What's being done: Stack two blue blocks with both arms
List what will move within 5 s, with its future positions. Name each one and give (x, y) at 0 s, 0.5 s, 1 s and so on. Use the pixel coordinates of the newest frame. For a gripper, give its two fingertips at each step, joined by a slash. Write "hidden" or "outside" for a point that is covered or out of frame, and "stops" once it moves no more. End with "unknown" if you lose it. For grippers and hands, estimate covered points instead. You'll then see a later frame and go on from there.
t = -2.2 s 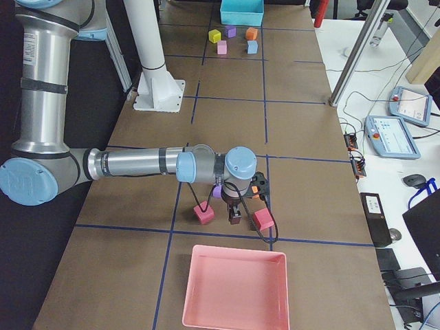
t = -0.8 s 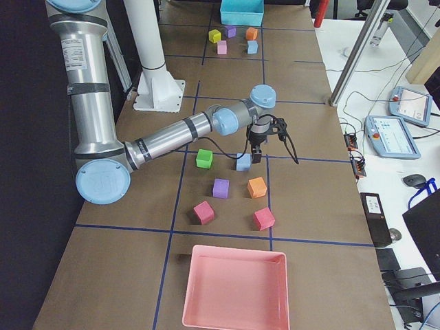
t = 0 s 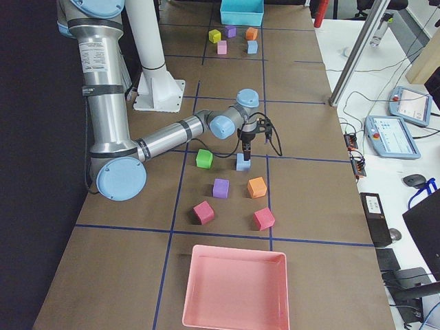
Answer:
light blue block: (243, 162) (243, 162) (243, 162) (245, 153) (248, 133) (251, 112) (252, 92) stops
robot's right gripper: (245, 145)/(246, 160) (243, 152)/(245, 167) (241, 154)/(242, 169) (239, 158)/(241, 169) (244, 138)/(245, 147) (247, 105)/(247, 111) (250, 90)/(248, 96) (248, 90)/(246, 97) (251, 88)/(250, 98) (259, 80)/(258, 91) (266, 104)/(269, 117)

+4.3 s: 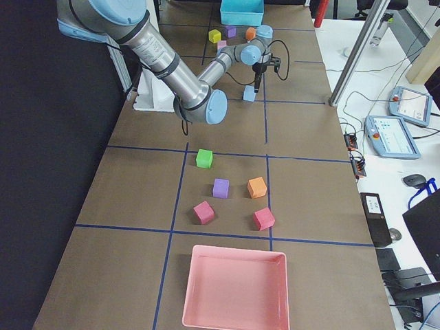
robot's left gripper: outside outside outside outside outside/(250, 5) (250, 19)/(249, 25) (251, 35)/(252, 42) (250, 40)/(251, 46) (251, 45)/(252, 52) (251, 48)/(251, 53) (258, 51)/(258, 54)
robot's right gripper: (257, 82)/(256, 92) (263, 92)/(263, 104) (268, 133)/(274, 148) (249, 182)/(259, 202) (229, 197)/(236, 220) stops

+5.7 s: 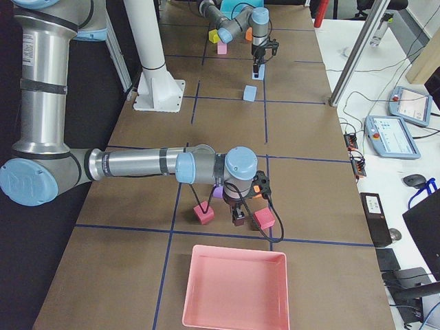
light blue block: (258, 72) (254, 81) (252, 84) stops
robot's left gripper: (259, 72)/(257, 77) (254, 82)/(252, 87) (253, 83)/(251, 89) (254, 81)/(250, 90) (258, 73)/(254, 82) (263, 50)/(259, 59) (266, 19)/(262, 25) outside/(252, 3) outside/(241, 2) outside/(236, 2) outside/(236, 2)

